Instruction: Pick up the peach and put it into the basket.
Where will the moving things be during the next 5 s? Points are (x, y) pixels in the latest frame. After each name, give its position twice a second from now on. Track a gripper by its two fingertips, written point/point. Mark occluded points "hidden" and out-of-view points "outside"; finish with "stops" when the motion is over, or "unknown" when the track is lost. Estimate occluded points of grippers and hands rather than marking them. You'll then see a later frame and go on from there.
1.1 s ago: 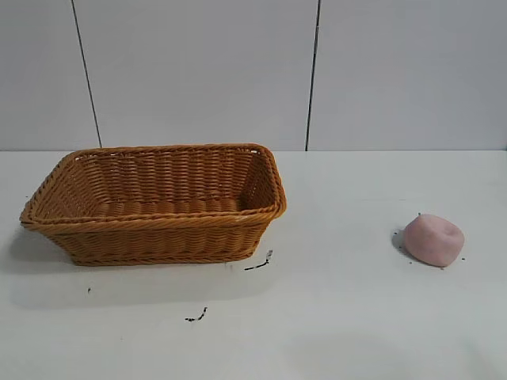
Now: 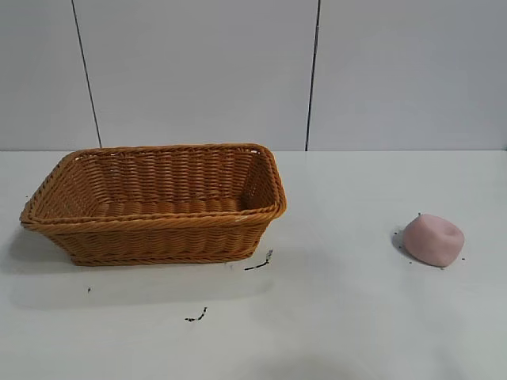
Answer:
pink peach: (433, 240) (433, 240) (433, 240) (433, 240) (436, 232) (446, 197) (422, 82) (300, 36) (224, 89) (203, 169) (192, 203)
black gripper: outside outside (419, 188)/(500, 185) (407, 223)/(483, 219) (405, 240)/(468, 235) (435, 207)/(461, 195) (414, 91)/(432, 79) (293, 46)/(310, 33) (210, 97)/(238, 82) (177, 173)/(226, 156) (217, 154)/(276, 141)

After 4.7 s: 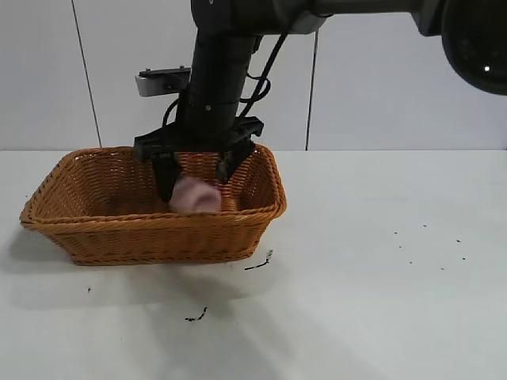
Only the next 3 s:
pink peach: (195, 198) (190, 206) (187, 211) stops
black gripper: (166, 200)/(222, 182) (246, 128)/(307, 118) (364, 79)/(430, 78) (407, 48)/(480, 52) outside outside outside

